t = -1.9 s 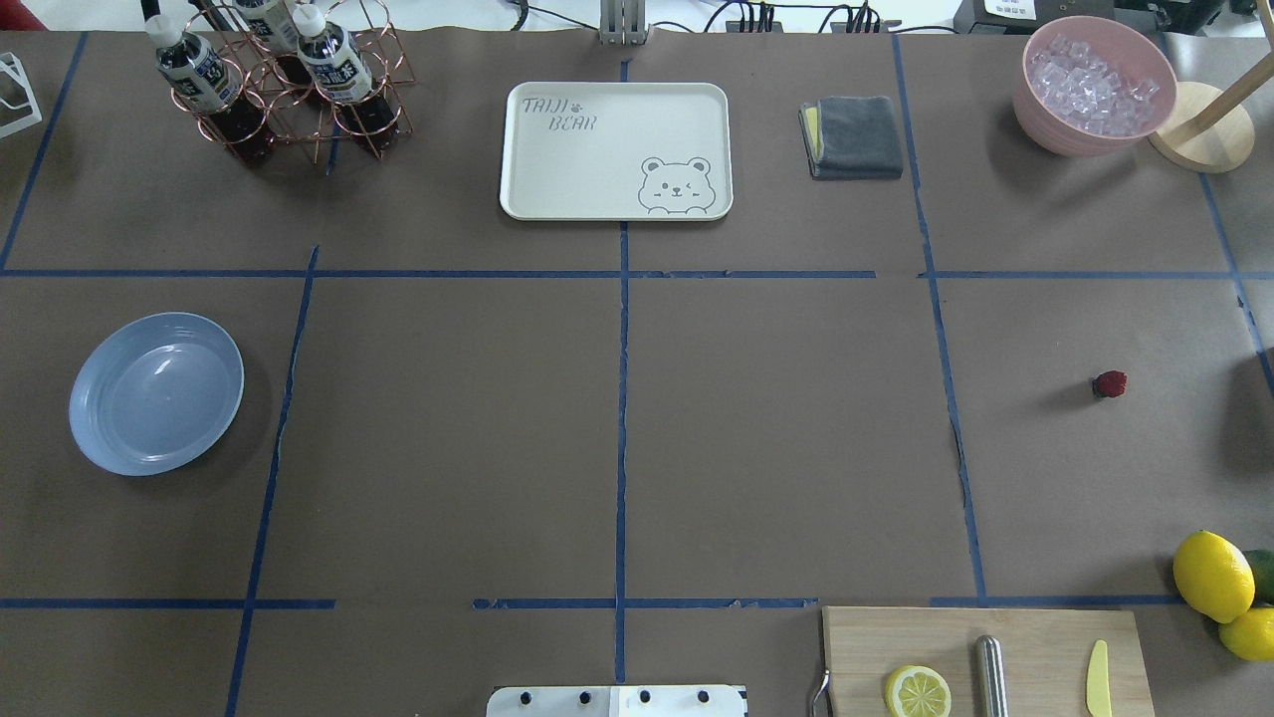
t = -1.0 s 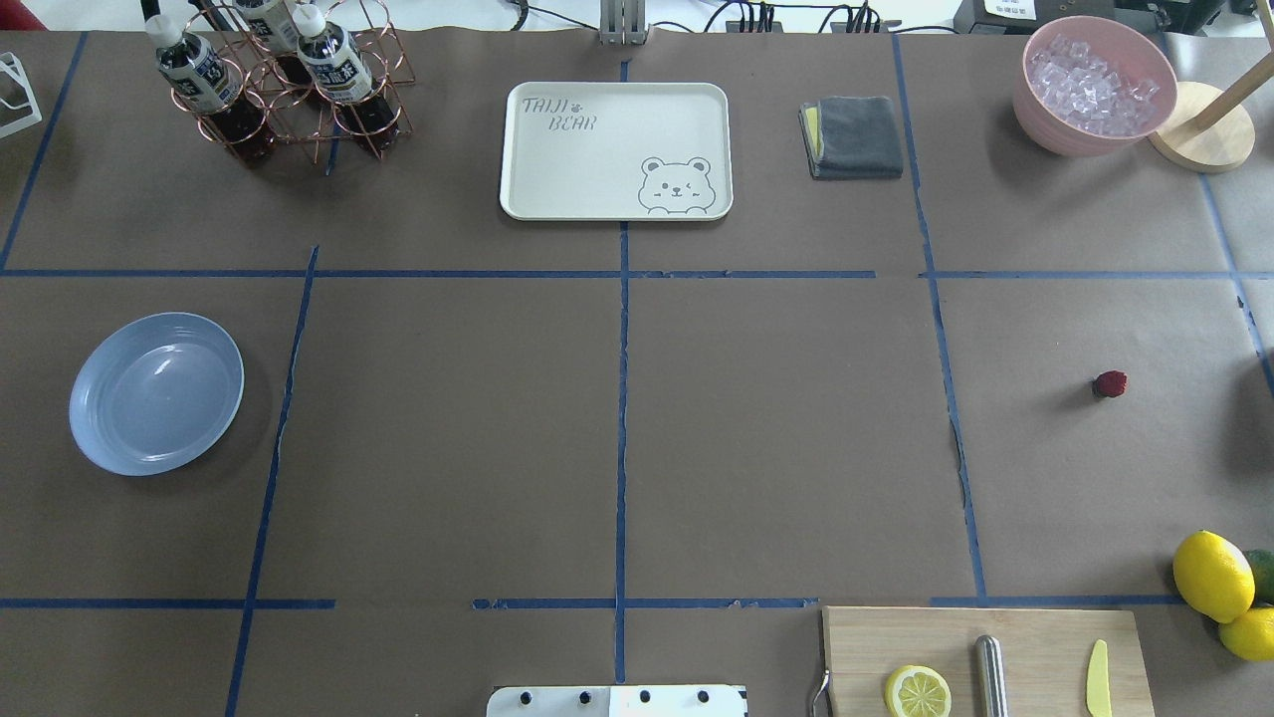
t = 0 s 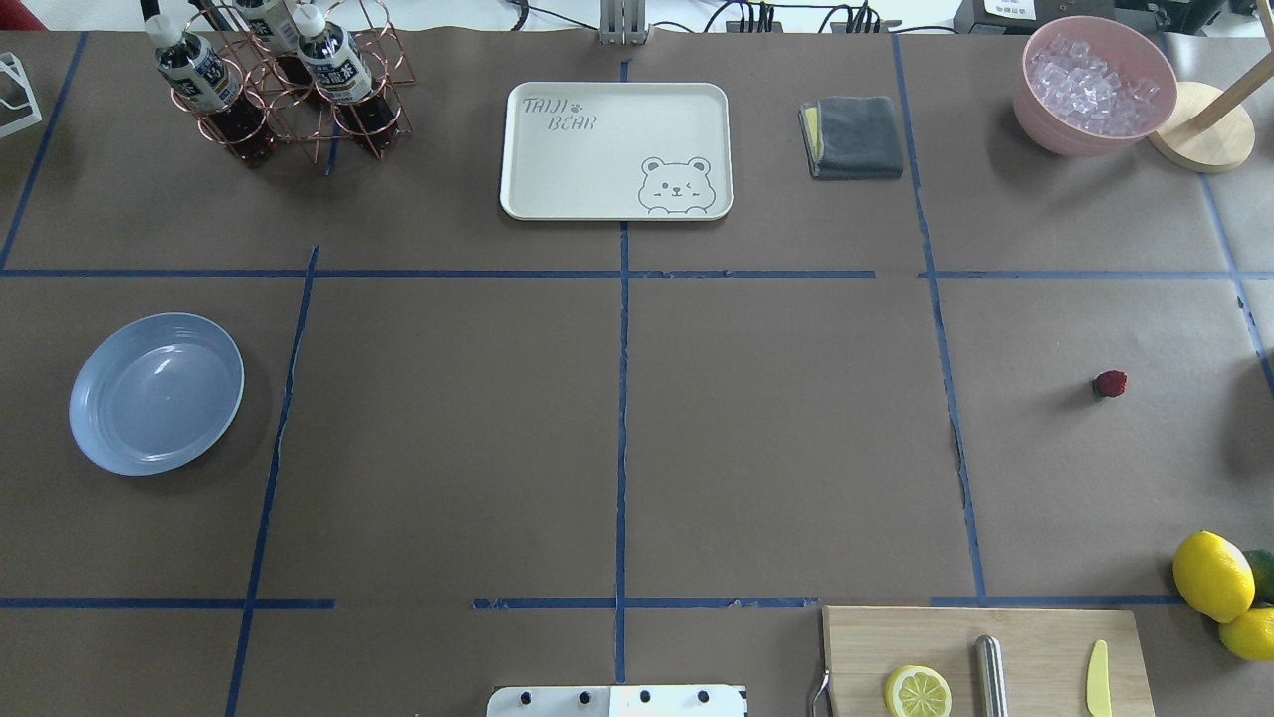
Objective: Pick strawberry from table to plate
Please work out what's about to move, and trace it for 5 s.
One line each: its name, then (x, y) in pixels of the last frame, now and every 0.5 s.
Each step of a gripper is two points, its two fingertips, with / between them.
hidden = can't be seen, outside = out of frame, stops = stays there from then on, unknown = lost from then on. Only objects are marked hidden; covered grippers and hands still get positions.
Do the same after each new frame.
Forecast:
blue plate: (157, 392) (157, 392) (157, 392) (164, 392) (171, 392) (192, 392) (207, 392) stops
robot's left gripper: outside outside outside/(21, 313) (61, 388)/(104, 394) (94, 400)/(120, 403) (177, 365)/(177, 365) (246, 327)/(255, 328) (103, 361)/(155, 381) (100, 377)/(140, 386) (136, 376)/(137, 376) (138, 375)/(142, 375)

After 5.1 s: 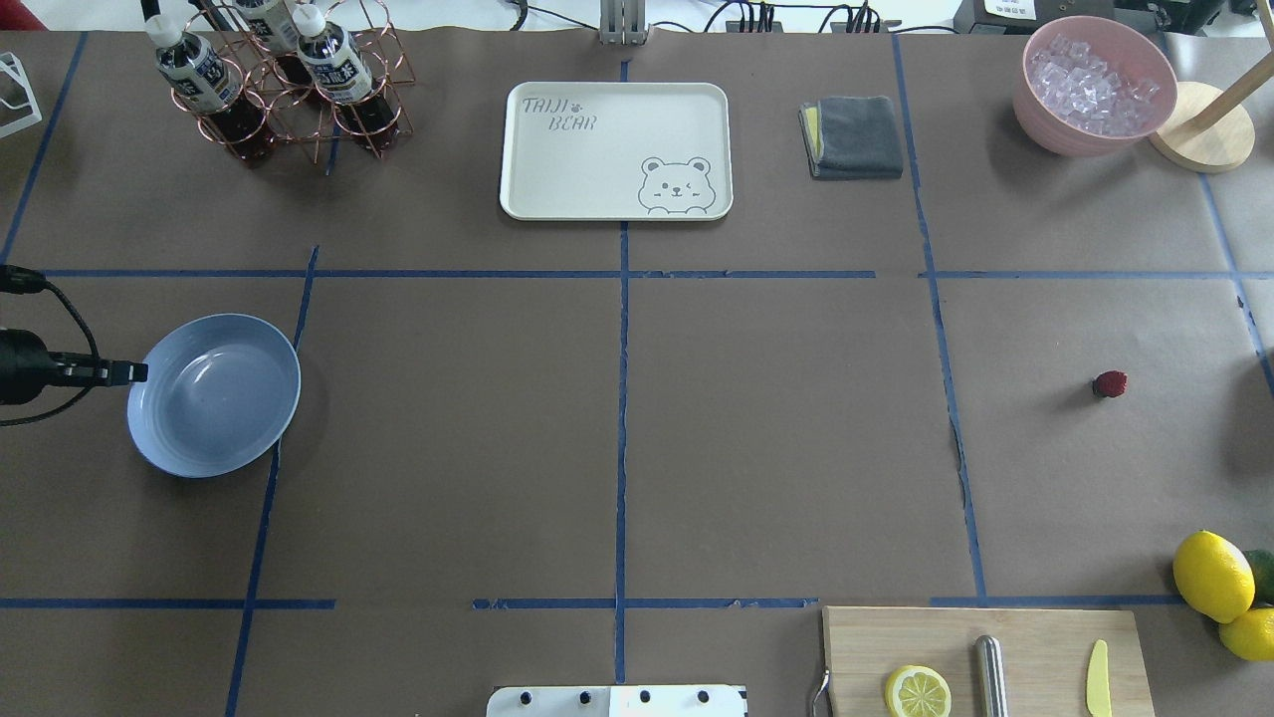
blue plate: (215, 394) (218, 387) (250, 371) (329, 351) (555, 356) (613, 400) (613, 410) stops
robot's left gripper: (138, 373)/(147, 374) (140, 370)/(152, 371) (157, 364)/(158, 364) (245, 330)/(246, 330) (462, 349)/(464, 349) (529, 395)/(532, 395) (446, 334)/(502, 340) (85, 147)/(159, 187) outside outside outside
robot's right gripper: outside outside outside outside outside outside outside (1203, 261)/outside (1117, 309)/(1197, 296) (1097, 370)/(1174, 356) (1085, 394)/(1150, 382)

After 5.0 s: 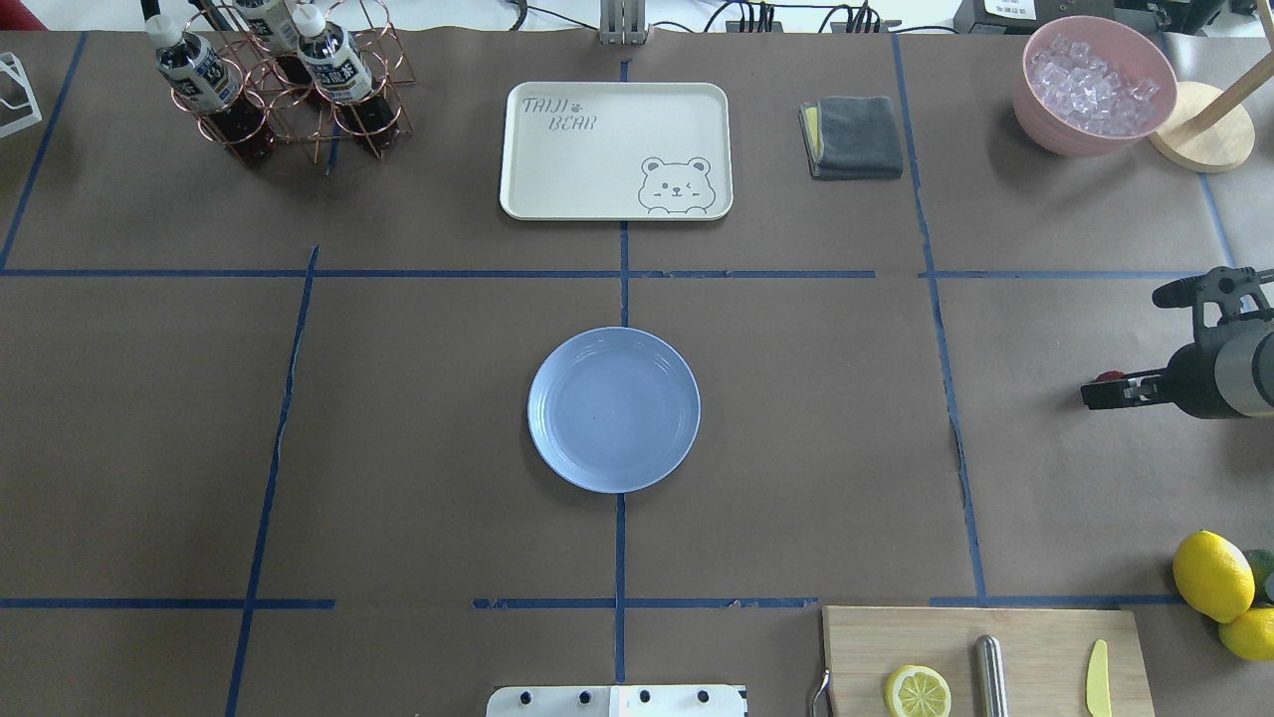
red strawberry: (1109, 384) (1109, 384) hidden (1101, 384) (1096, 382) (1086, 377) (938, 384) (766, 393) hidden hidden hidden
robot's right gripper: (1085, 394)/(1150, 382) (1092, 393)/(1157, 380) (1088, 384)/(1151, 371) (1085, 379)/(1140, 368) (1085, 375)/(1129, 367) (1072, 365)/(1095, 361) (932, 316)/(956, 316) (737, 351)/(763, 352) (627, 397)/(652, 398) (602, 396)/(625, 397) (605, 391)/(627, 392)

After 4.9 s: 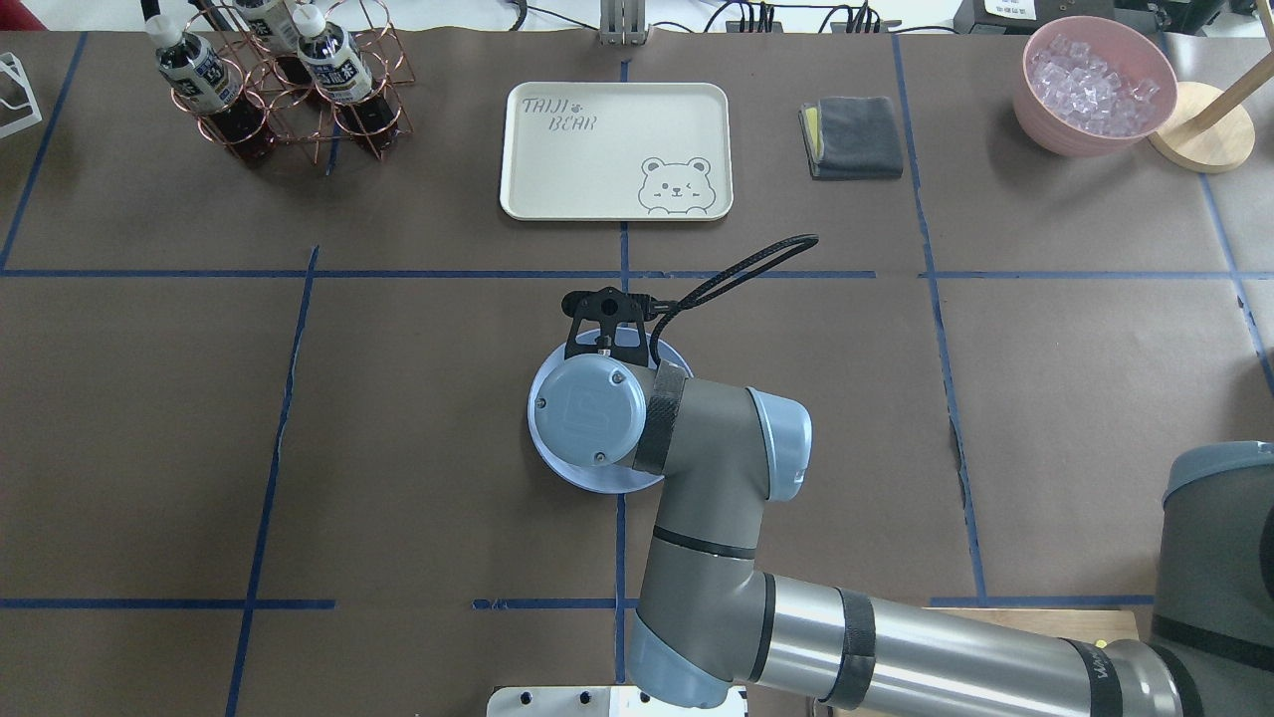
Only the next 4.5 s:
robot's right gripper: (604, 391)/(626, 392) (600, 391)/(631, 392) (581, 353)/(657, 354) (754, 237)/(833, 225) (1023, 185)/(1098, 156) outside outside outside stops

